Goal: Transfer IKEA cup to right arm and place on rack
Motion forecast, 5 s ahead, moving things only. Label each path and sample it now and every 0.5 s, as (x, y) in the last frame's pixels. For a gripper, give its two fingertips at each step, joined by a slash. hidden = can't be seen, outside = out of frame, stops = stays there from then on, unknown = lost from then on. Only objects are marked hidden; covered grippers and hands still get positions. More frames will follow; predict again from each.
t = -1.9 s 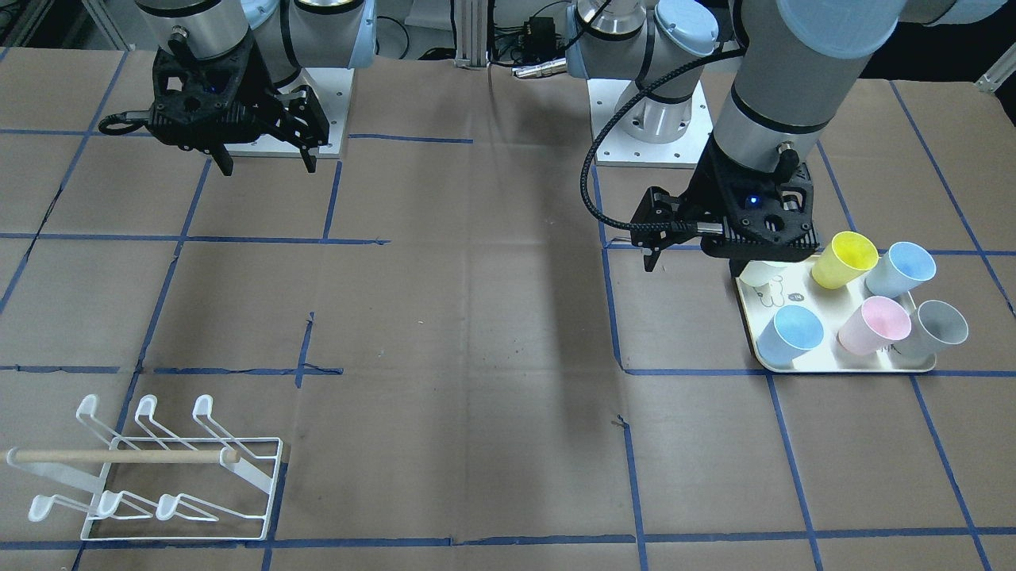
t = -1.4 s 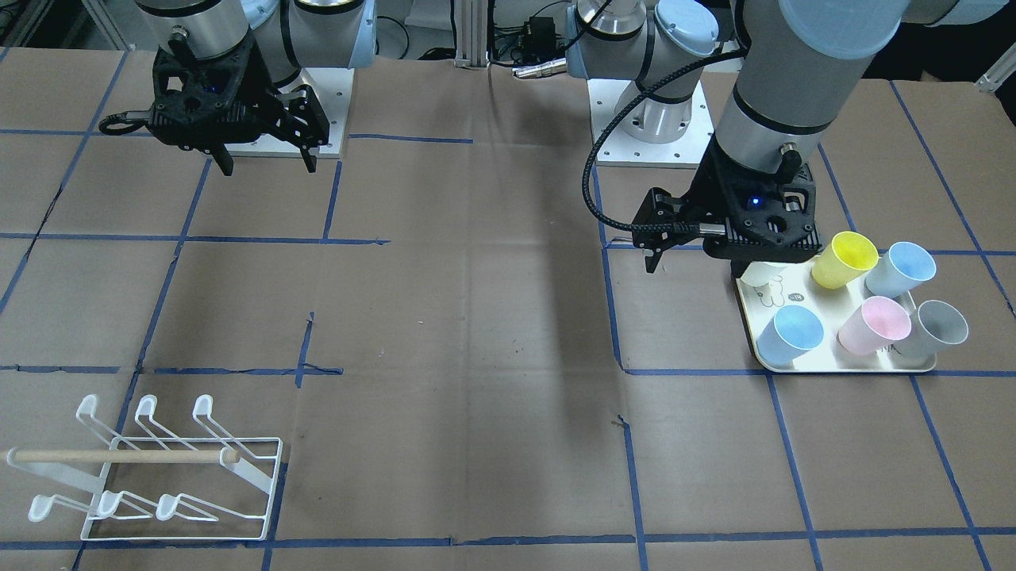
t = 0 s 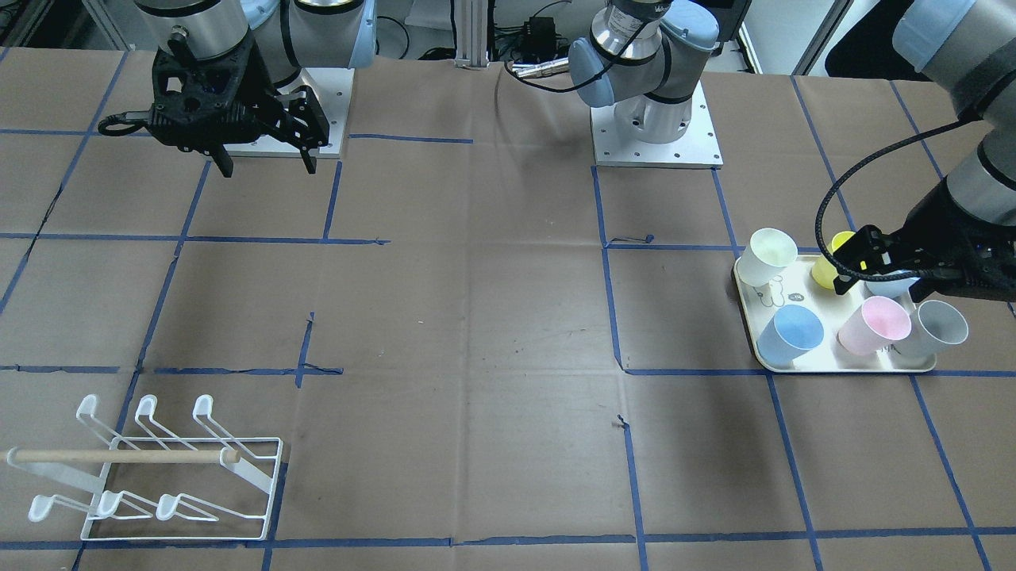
light blue cup: (789, 335) (789, 335) (789, 335) (789, 335) (789, 335) (792, 335) (797, 337) (802, 338) (809, 330) (817, 323) (781, 328)
robot's left gripper: (909, 296)/(839, 289) (877, 305)/(809, 301) (842, 322)/(777, 319) (817, 323)/(759, 321) (800, 326)/(746, 325) (793, 329)/(747, 328) (775, 334)/(769, 334) (790, 328)/(788, 328) (834, 299)/(832, 299) (839, 289)/(837, 289) (759, 311)/(757, 310)
robot's right gripper: (311, 171)/(236, 174) (311, 171)/(236, 174) (311, 171)/(236, 174) (313, 172)/(238, 175) (314, 172)/(239, 175) (314, 173)/(239, 176) (314, 175)/(239, 179) (326, 203)/(250, 208) (385, 224)/(323, 238) (412, 198)/(383, 218) (372, 203)/(370, 224)

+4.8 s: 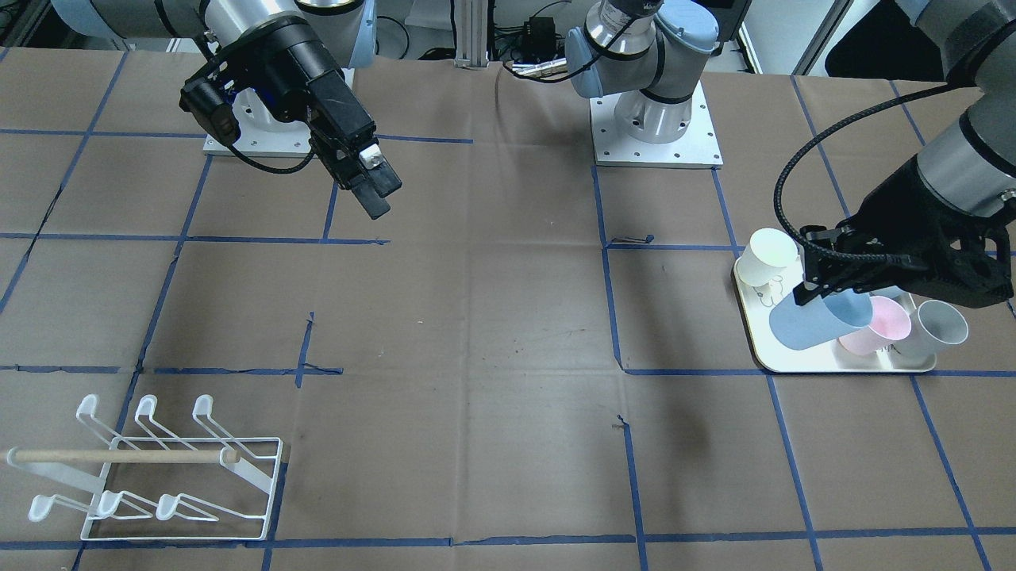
light blue cup: (821, 319) (731, 340) (641, 361) (566, 362) (529, 348) (501, 350) (484, 349) stops
robot's left gripper: (798, 300)/(796, 300) (706, 320)/(705, 318) (615, 338)/(613, 336) (562, 329)/(561, 327) (519, 306)/(517, 304) (493, 314)/(492, 312) (477, 317)/(476, 315) (473, 315)/(472, 313) stops
robot's right gripper: (393, 197)/(383, 217) (368, 211)/(369, 237) (395, 222)/(399, 248) (390, 259)/(395, 275) (380, 294)/(393, 298) (396, 317)/(409, 316) (410, 333)/(418, 330) (431, 342)/(434, 339) (446, 354)/(446, 349) (453, 361)/(452, 355) (460, 367)/(458, 361)

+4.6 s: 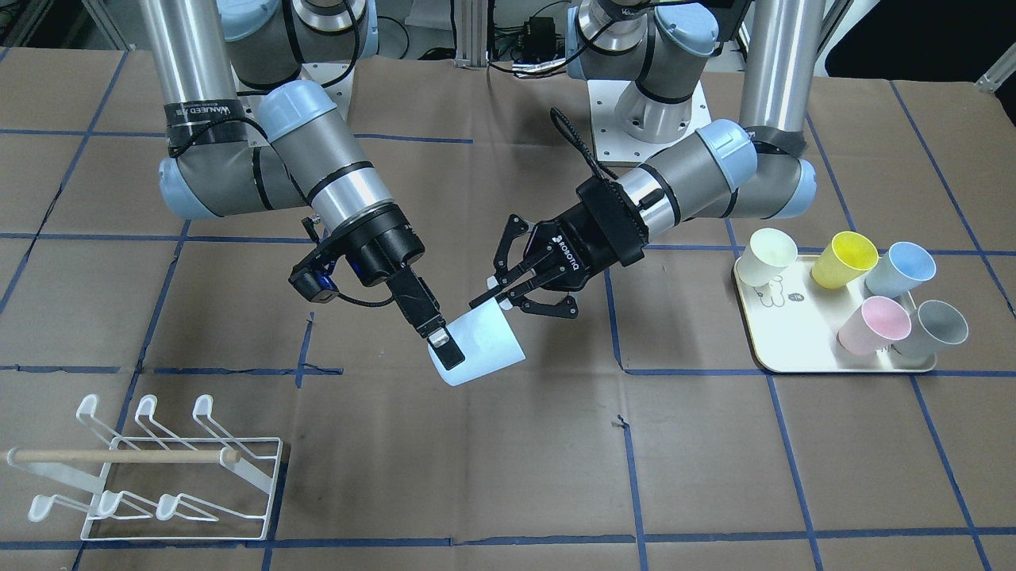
light blue cup: (478, 346) (478, 346) (478, 346) (478, 345) (483, 339) (487, 333) (457, 345) (394, 371) (330, 397) (261, 432) (187, 472)
robot's left gripper: (472, 311)/(471, 309) (472, 311)/(471, 309) (472, 312)/(471, 310) (472, 312)/(471, 310) (474, 316)/(471, 311) (493, 332)/(464, 287) (545, 338)/(499, 269) (666, 354)/(615, 289) (730, 402)/(675, 359) (731, 426)/(669, 409) (716, 364)/(646, 363)
robot's right gripper: (455, 363)/(454, 357) (463, 367)/(461, 360) (470, 364)/(467, 357) (476, 364)/(473, 359) (485, 358)/(481, 354) (487, 356)/(483, 352) (488, 356)/(484, 352) (444, 378)/(437, 380) (371, 406)/(333, 419) (266, 435)/(205, 445) (136, 494)/(67, 499)

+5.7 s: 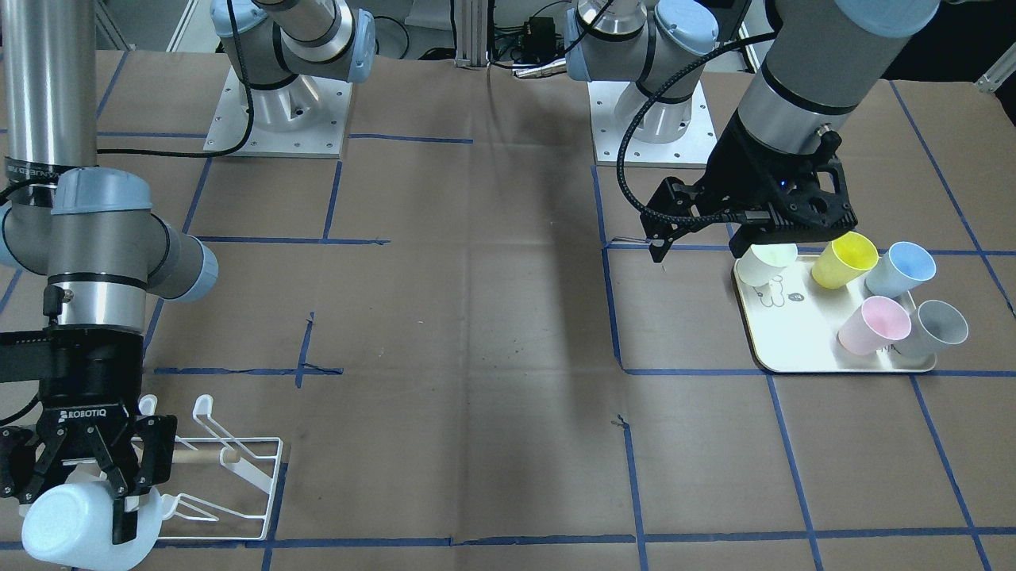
light blue cup: (91, 525) (116, 524) (130, 518) (142, 511) (158, 508) (184, 514) stops
white cup: (767, 257) (767, 257) (767, 257) (767, 257) (767, 257) (767, 257) (767, 257) (767, 257) (767, 258) (769, 261) (805, 264)
robot's left gripper: (730, 254)/(657, 258) (741, 233)/(671, 239) (786, 223)/(722, 226) (821, 209)/(764, 207) (812, 217)/(757, 213) (784, 239)/(732, 235) (770, 253)/(721, 249) (763, 256)/(715, 253) (771, 253)/(724, 251) (754, 255)/(751, 255) (772, 252)/(770, 252)
robot's right gripper: (118, 540)/(45, 546) (145, 537)/(77, 542) (156, 534)/(91, 538) (170, 523)/(108, 528) (176, 519)/(110, 524) (177, 514)/(92, 521) (151, 497)/(56, 508) (257, 449)/(178, 473) (377, 408)/(330, 433) (408, 395)/(389, 406) (409, 393)/(396, 399)

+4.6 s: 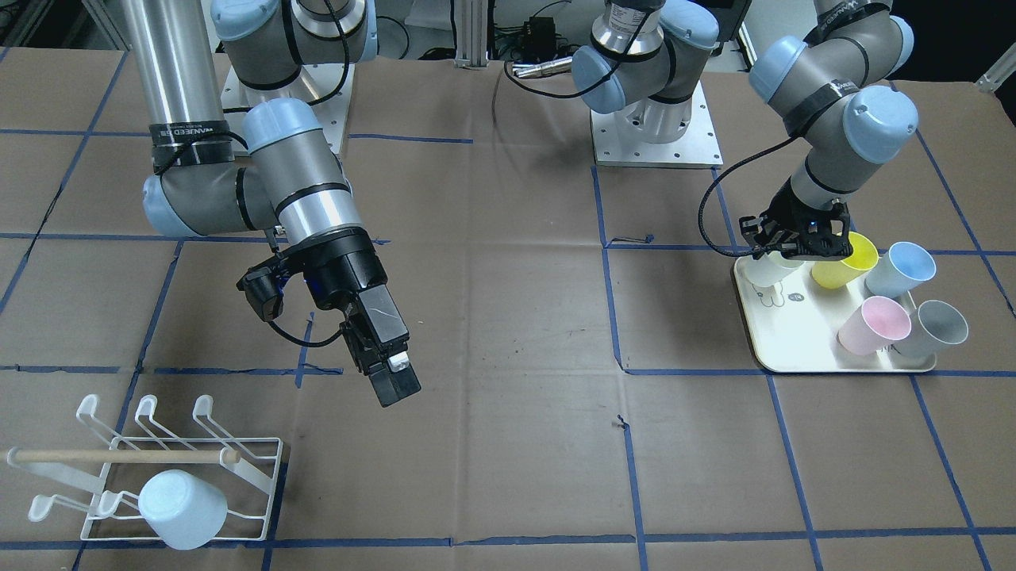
white cup: (770, 262) (819, 264) (867, 267) (829, 306) (751, 361) (673, 416) (616, 412) (565, 391) (537, 372) (516, 354) (516, 354)
robot's left gripper: (757, 255)/(756, 255) (784, 248)/(782, 248) (845, 241)/(843, 241) (843, 292)/(841, 291) (780, 359)/(778, 357) (664, 392)/(662, 389) (597, 369)/(596, 367) (560, 357)/(558, 355) (516, 342)/(515, 340) (508, 324)/(506, 322) (507, 322)/(506, 320)
robot's right gripper: (409, 394)/(393, 402) (408, 393)/(396, 398) (407, 392)/(396, 398) (404, 383)/(393, 392) (403, 372)/(392, 385) (409, 367)/(397, 381) (411, 367)/(400, 380) (425, 359)/(429, 364) (453, 356)/(454, 361) (470, 359)/(468, 363) (478, 365)/(474, 368)

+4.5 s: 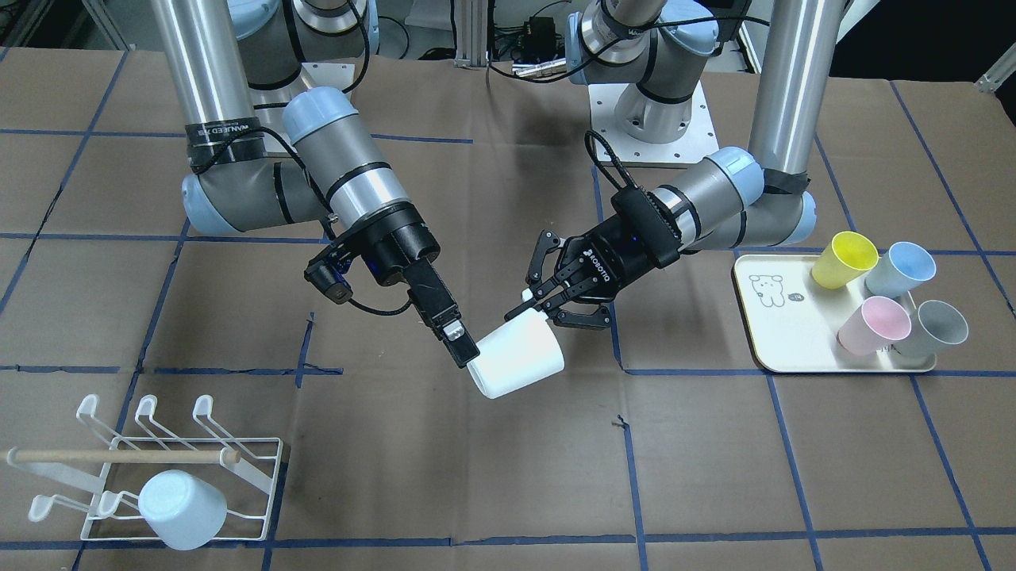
robot's left gripper: (508, 324)/(507, 322) (507, 322)/(506, 320) (507, 322)/(506, 320) (508, 323)/(506, 321) (509, 324)/(507, 322) (509, 324)/(507, 322) (509, 324)/(507, 322) (510, 326)/(508, 324) (515, 333)/(512, 328) (532, 350)/(506, 314) (565, 358)/(519, 299)
robot's right gripper: (470, 358)/(467, 362) (477, 365)/(474, 368) (484, 368)/(479, 371) (498, 369)/(490, 373) (512, 371)/(501, 375) stops

